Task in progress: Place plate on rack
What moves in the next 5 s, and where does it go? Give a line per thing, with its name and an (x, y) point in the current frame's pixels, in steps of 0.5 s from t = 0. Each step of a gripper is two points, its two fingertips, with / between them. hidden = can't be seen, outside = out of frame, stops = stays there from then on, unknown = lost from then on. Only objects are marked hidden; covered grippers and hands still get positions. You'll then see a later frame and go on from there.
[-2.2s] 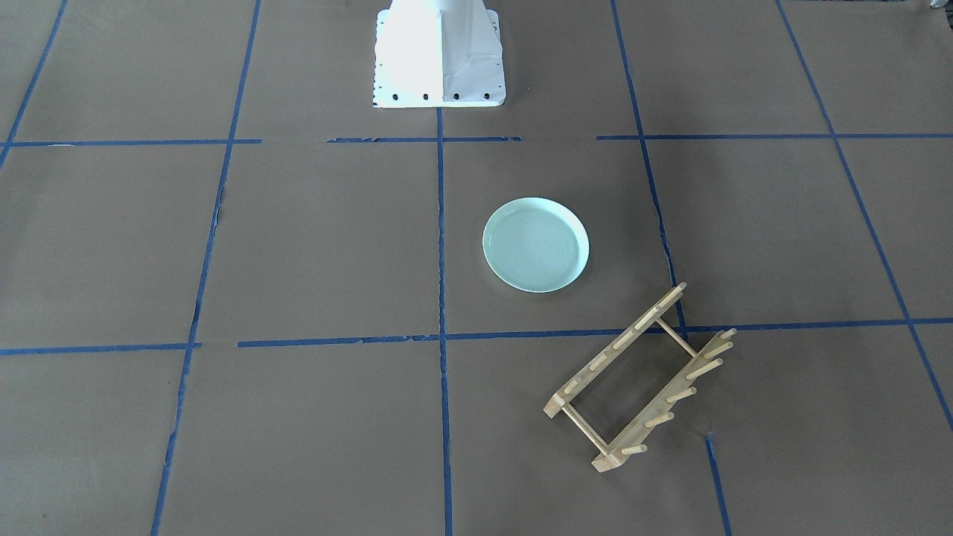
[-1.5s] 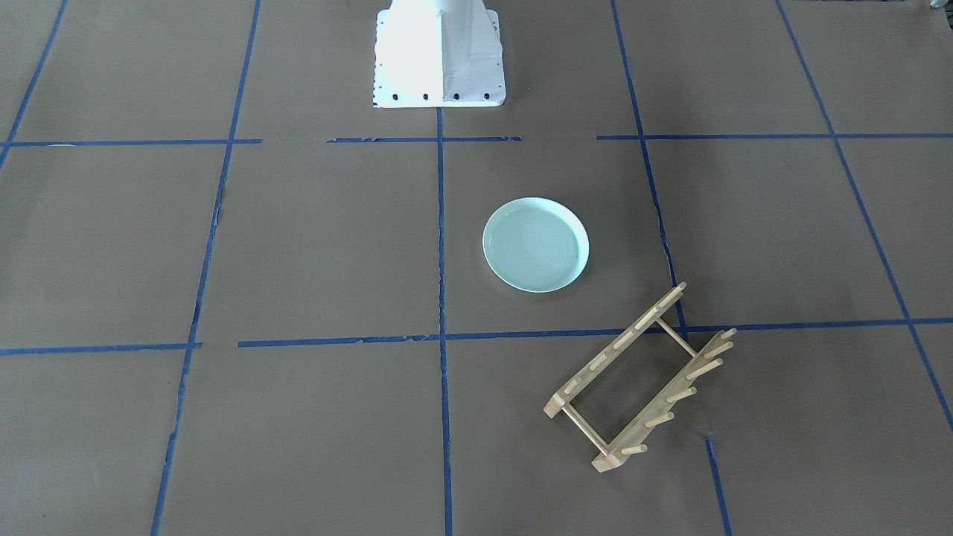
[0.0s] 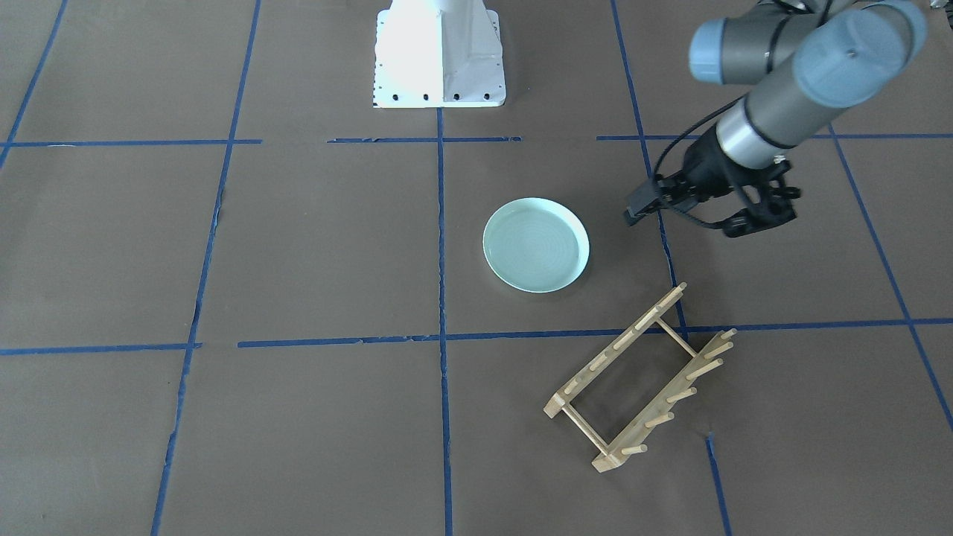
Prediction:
pale green plate: (536, 244) (536, 244) (536, 244) (541, 247) (557, 256) (574, 266) (602, 288) (655, 338) (682, 370) (672, 376) (661, 381)
robot's left gripper: (677, 210)/(630, 220) (555, 241)/(507, 256) (519, 259)/(476, 273) (509, 263)/(483, 271) (495, 266)/(493, 267) (503, 263)/(502, 264) (585, 267)/(584, 268) (673, 324)/(673, 324) (696, 345)/(696, 345) (678, 347)/(678, 346) (660, 352)/(660, 352)

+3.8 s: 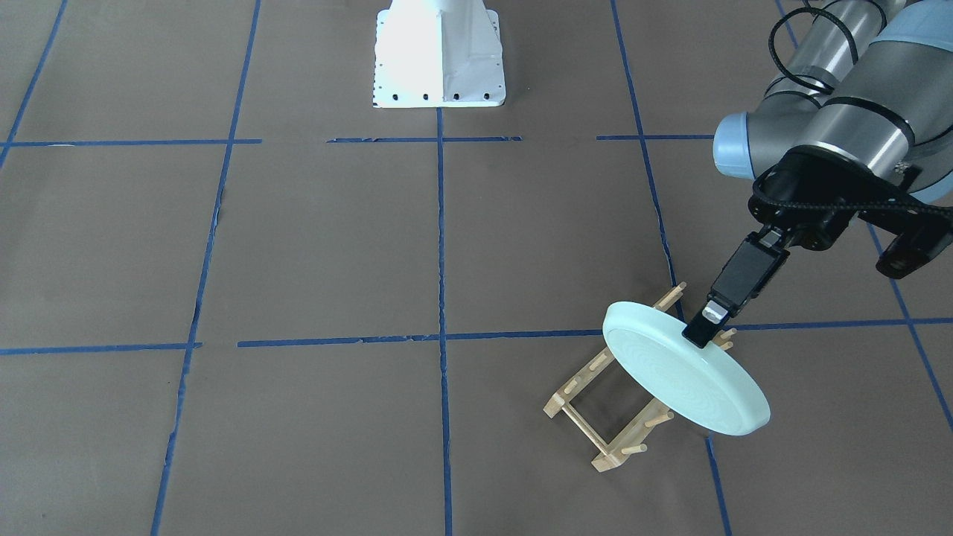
pale green plate: (686, 368) (676, 373) (666, 379) (655, 385) (643, 392) (631, 399) (622, 404) stops
robot's left gripper: (692, 342)/(692, 342) (693, 348)/(693, 348) (665, 349)/(665, 348) (651, 356)/(651, 356) (637, 364)/(636, 364) (632, 369)/(631, 368) (646, 369)/(632, 362) (748, 351)/(715, 348) (911, 310)/(860, 307) outside outside

